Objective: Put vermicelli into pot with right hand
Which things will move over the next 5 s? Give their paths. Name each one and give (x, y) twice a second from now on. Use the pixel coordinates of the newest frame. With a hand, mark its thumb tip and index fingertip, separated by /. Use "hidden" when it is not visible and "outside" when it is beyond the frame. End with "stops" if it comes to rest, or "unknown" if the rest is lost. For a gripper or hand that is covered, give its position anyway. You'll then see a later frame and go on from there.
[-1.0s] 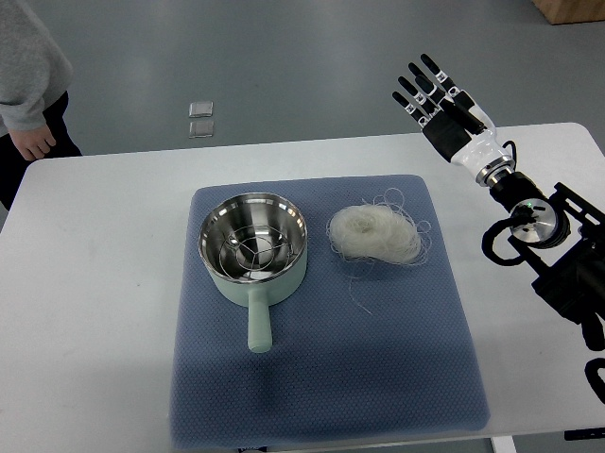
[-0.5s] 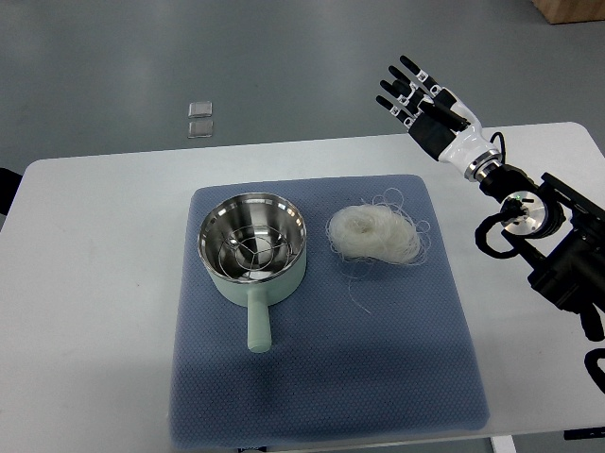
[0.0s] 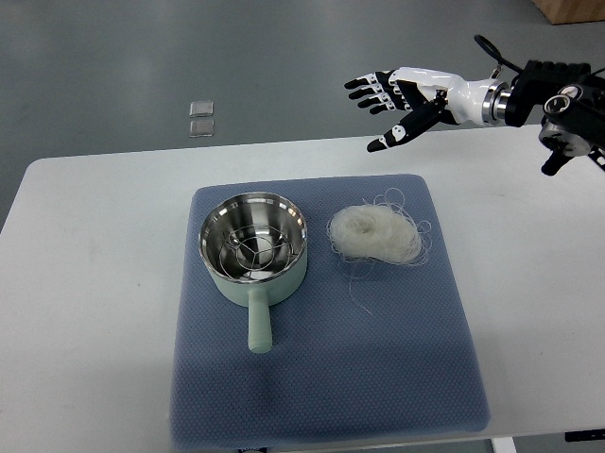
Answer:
white vermicelli bundle: (376, 233) (376, 233) (376, 233) (376, 232) (376, 229) (376, 226) (397, 120) (365, 101) (280, 155) (236, 205) (239, 218)
right robot hand: (369, 148)/(346, 86) (421, 184)/(375, 136) (404, 213)/(368, 163) (395, 237)/(364, 188) (391, 235)/(366, 194) (388, 234)/(369, 199) (418, 129)/(390, 86) (388, 107)/(356, 63) (300, 158)/(266, 117) (252, 207)/(222, 163) (255, 223)/(226, 178)

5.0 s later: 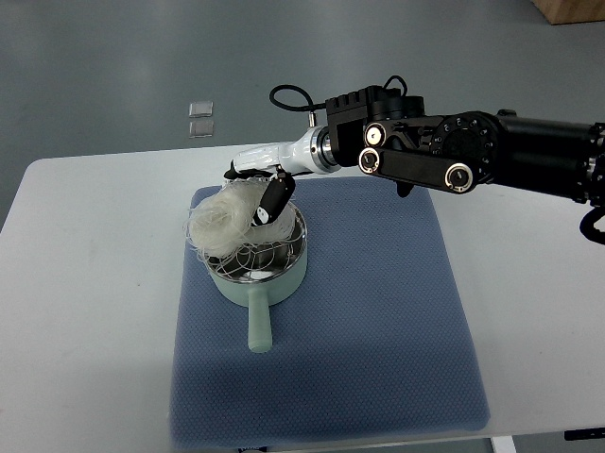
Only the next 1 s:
white vermicelli bundle: (239, 218) (255, 243) (255, 243)
right robot hand: (255, 223)/(226, 178) (271, 216)/(221, 161) (278, 87)/(266, 15)

